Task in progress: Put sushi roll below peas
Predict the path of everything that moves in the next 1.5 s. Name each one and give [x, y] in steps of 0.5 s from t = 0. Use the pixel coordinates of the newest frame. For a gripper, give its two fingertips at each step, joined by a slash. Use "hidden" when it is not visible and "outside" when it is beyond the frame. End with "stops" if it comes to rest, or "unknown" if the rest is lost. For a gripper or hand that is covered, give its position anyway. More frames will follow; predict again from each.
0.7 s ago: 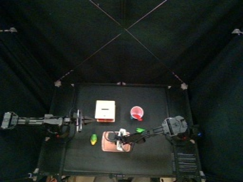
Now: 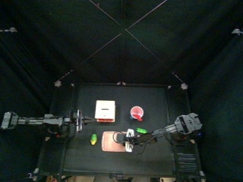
robot's right gripper: [122, 146]/[123, 139] [136, 151]/[136, 143] [140, 150]/[141, 144] [140, 150]/[141, 142]

